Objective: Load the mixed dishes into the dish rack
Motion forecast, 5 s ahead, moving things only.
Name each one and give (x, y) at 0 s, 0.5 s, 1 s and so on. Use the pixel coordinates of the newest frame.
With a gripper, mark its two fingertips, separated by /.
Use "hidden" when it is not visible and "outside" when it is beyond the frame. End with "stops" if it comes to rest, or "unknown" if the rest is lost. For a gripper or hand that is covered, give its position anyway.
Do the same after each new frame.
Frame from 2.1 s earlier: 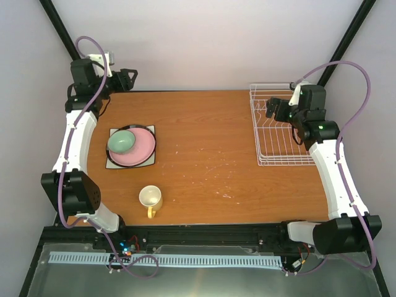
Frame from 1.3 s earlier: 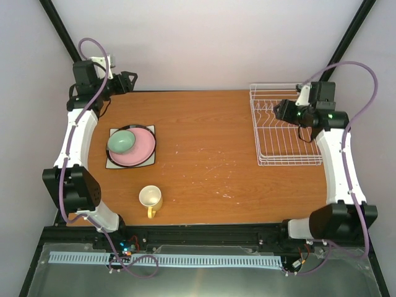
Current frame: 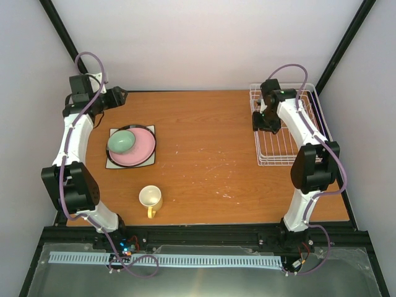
white wire dish rack: (288, 125) (288, 125) (275, 127) (255, 129) (244, 129) (242, 126) stops
robot's left gripper: (113, 97)/(126, 93) (113, 99)/(126, 96) (113, 100)/(126, 97) (113, 104)/(127, 101) (112, 112)/(126, 110) (109, 115)/(124, 112) (108, 119)/(123, 117) (105, 123)/(121, 120) (98, 134)/(108, 129) (108, 141)/(113, 136) (105, 141)/(111, 137)
robot's right gripper: (254, 130)/(265, 131) (255, 141)/(264, 141) (251, 141)/(252, 141) (225, 147)/(225, 147) (213, 152)/(214, 152) (204, 141)/(204, 141) (195, 143)/(205, 144) (198, 139)/(213, 141) (220, 116)/(235, 118) (216, 97)/(230, 97) (221, 94)/(234, 95)

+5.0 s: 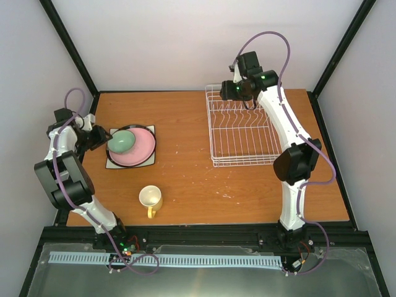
green bowl: (121, 142) (121, 142) (122, 140) (121, 123) (157, 102) (187, 89) (191, 90) (193, 89) (194, 87) stops
robot's left gripper: (105, 142)/(111, 137) (107, 145)/(113, 141) (114, 144)/(114, 144) (111, 131)/(112, 131) (153, 102)/(153, 102) (186, 93)/(185, 93) (189, 95)/(189, 95) (191, 94)/(190, 93) (193, 91)/(192, 91) stops
robot's right gripper: (221, 94)/(235, 95) (222, 94)/(236, 94) (221, 94)/(235, 95) (219, 94)/(232, 95) (205, 102)/(209, 109) (212, 89)/(209, 100) (212, 84)/(207, 96) (210, 86)/(205, 97) (206, 87)/(202, 98) (205, 85)/(201, 96) (206, 86)/(203, 93)

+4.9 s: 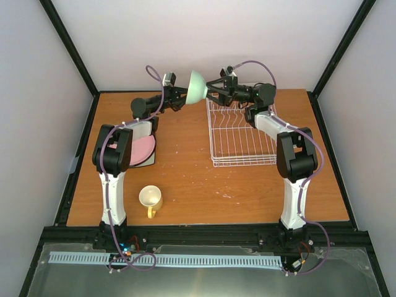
green bowl: (196, 88) (196, 88) (197, 88) (197, 88) (198, 87) (199, 87) (207, 89) (215, 91) (219, 97) (222, 103) (227, 107)
robot's left gripper: (195, 93)/(195, 92) (195, 93)/(195, 93) (196, 93)/(196, 93) (196, 93)/(196, 92) (197, 92)/(196, 92) (199, 92)/(199, 91) (207, 95)/(205, 93) (212, 95)/(210, 91) (212, 96)/(210, 90) (211, 94)/(209, 89) (206, 93)/(205, 88)
robot's right gripper: (206, 86)/(203, 93) (206, 87)/(203, 94) (207, 87)/(203, 95) (207, 88)/(203, 95) (207, 88)/(203, 95) (210, 87)/(207, 94) (219, 89)/(216, 97) (226, 90)/(223, 98) (230, 94)/(226, 102) (232, 102)/(230, 111) (238, 106)/(236, 115)

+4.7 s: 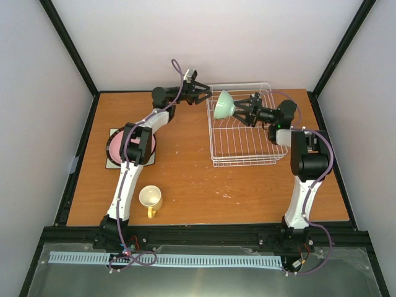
green bowl: (224, 105) (231, 111) (244, 122) (255, 131) (259, 137) (261, 142) (261, 146) (262, 148) (262, 150) stops
robot's left gripper: (210, 94)/(208, 89) (201, 96)/(200, 91) (191, 97)/(190, 93) (166, 73)/(169, 71) (152, 107)/(159, 108) (140, 125)/(150, 129) (135, 143)/(146, 148) (135, 162)/(145, 169) (139, 172)/(147, 181) (142, 182)/(146, 190) (143, 183)/(148, 191)
robot's right gripper: (234, 104)/(232, 113) (239, 103)/(239, 111) (246, 123)/(252, 130) (259, 125)/(269, 130) (258, 133)/(269, 136) (259, 136)/(270, 138) (256, 132)/(272, 136) (255, 108)/(270, 113) (234, 110)/(248, 111) (235, 113)/(249, 114) (235, 113)/(249, 114)

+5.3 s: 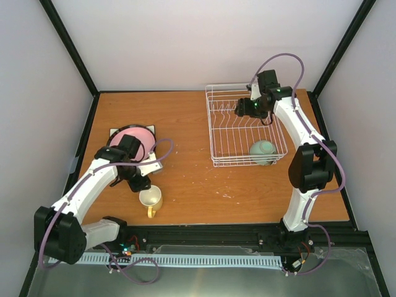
yellow mug: (151, 200) (154, 196) (161, 145) (170, 85) (175, 71) (178, 67) (180, 70) (183, 71) (189, 70) (222, 57) (243, 84)
robot's left gripper: (146, 181)/(149, 188) (151, 185)/(151, 185) (157, 151)/(158, 151) (158, 79)/(159, 79) (158, 66)/(159, 67) (161, 67)/(162, 67) (164, 70)/(165, 71) (168, 69)/(168, 70) (163, 66)/(173, 71) (148, 62)/(162, 66) (137, 76)/(150, 78)
robot's right gripper: (236, 112)/(250, 114) (239, 111)/(254, 113) (240, 107)/(254, 110) (228, 90)/(231, 100) (217, 71)/(212, 82) (196, 72)/(192, 82) (196, 72)/(193, 81) (192, 81)/(191, 82) (193, 81)/(193, 83) (224, 61)/(225, 62) (252, 96)/(255, 96)

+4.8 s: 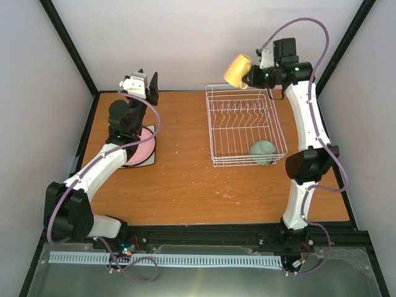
yellow mug: (239, 71) (249, 105) (243, 115) (238, 125) (235, 136) (235, 143) stops
robot's left gripper: (142, 70)/(155, 73) (133, 80)/(145, 82) (133, 84)/(145, 85) (134, 89)/(145, 89) (134, 91)/(145, 91) (135, 94)/(146, 94) (109, 103)/(118, 101) (116, 122)/(118, 120) (111, 132)/(114, 130) (102, 146)/(105, 144) (107, 148)/(110, 146)
robot's right gripper: (243, 79)/(246, 80) (256, 117)/(258, 117) (248, 121)/(250, 120) (245, 138)/(247, 138) (240, 143)/(241, 143) (238, 151)/(247, 147) (244, 145)/(256, 141) (254, 119)/(267, 116) (251, 115)/(264, 112) stops

